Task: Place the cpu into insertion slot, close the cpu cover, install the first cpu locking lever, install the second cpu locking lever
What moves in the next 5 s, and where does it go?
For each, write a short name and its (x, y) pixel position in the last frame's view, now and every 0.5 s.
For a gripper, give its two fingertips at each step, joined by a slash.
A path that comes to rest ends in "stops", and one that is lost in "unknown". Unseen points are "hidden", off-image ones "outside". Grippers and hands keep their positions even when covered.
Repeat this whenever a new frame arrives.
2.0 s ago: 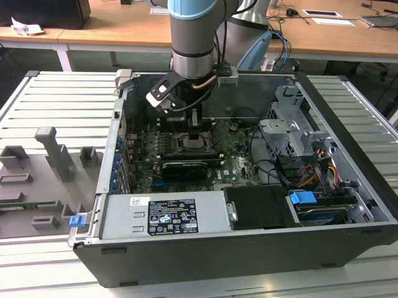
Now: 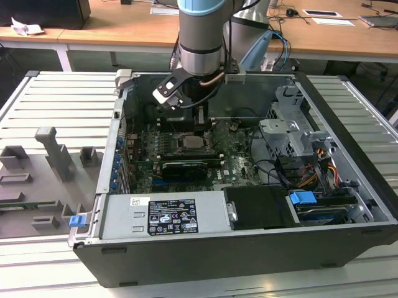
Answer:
gripper: (199, 137)/(199, 137) (199, 133)/(199, 133) (199, 130)/(199, 130) (200, 129)/(200, 129) (201, 124)/(201, 123) (205, 124)/(205, 123) (208, 124)/(208, 123) (220, 124)/(220, 123) (224, 124)/(224, 124) (228, 124)/(228, 124) (231, 125)/(231, 125)

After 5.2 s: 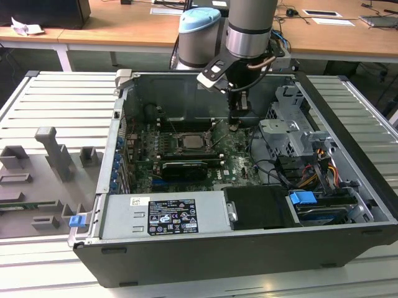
gripper: (233, 126)/(233, 126) (233, 128)/(233, 128) (230, 130)/(230, 130) (228, 130)/(228, 130) (227, 130)/(227, 130) (226, 130)/(226, 130) (225, 130)/(225, 130) stops

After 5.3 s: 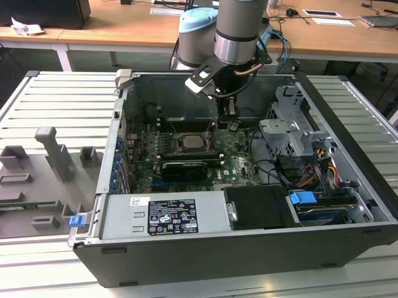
metal cpu locking lever: (208, 125) (206, 125) (204, 125) (202, 126) (200, 127) (198, 130) (196, 131) stops
gripper: (222, 130)/(222, 130) (218, 131)/(218, 131) (211, 132)/(211, 132) (207, 135)/(207, 135) (203, 136)/(203, 136) (198, 136)/(198, 136) (195, 136)/(195, 136) (194, 136)/(194, 136) (194, 135)/(194, 135) (194, 134)/(194, 134) (194, 132)/(194, 131)

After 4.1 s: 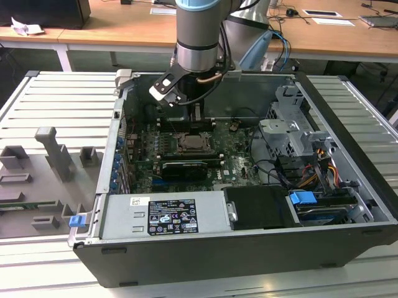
gripper: (194, 135)/(194, 135) (194, 133)/(194, 133) (194, 131)/(194, 131) (194, 128)/(194, 128) (194, 126)/(194, 125) (195, 123)/(195, 123) stops

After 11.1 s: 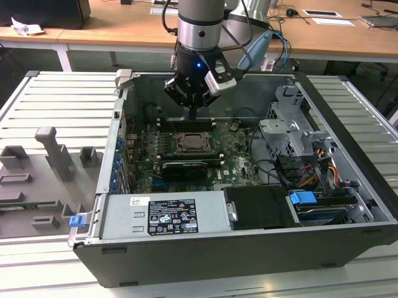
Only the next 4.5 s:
gripper: (192, 121)/(192, 121) (184, 122)/(184, 122) (181, 123)/(181, 123) (176, 124)/(176, 124) (170, 125)/(170, 125) (167, 125)/(166, 125) (165, 125)/(165, 125) (164, 125)/(164, 125) (162, 125)/(162, 125) (161, 124)/(160, 124)

